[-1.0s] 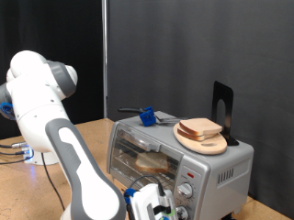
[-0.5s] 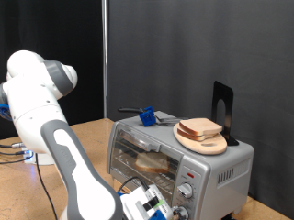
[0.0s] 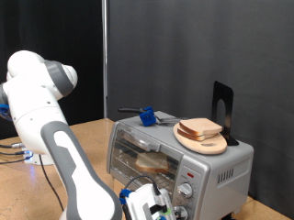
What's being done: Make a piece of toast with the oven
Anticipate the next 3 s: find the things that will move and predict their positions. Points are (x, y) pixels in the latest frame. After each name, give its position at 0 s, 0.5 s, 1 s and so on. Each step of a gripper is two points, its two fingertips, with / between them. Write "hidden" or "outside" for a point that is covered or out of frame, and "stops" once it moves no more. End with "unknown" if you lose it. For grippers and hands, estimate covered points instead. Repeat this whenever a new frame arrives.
gripper: (180, 215)/(180, 215) (172, 216)/(172, 216) (166, 215)/(166, 215) (164, 216)/(164, 216) (164, 218)/(164, 218) outside/(165, 218) outside/(154, 203)

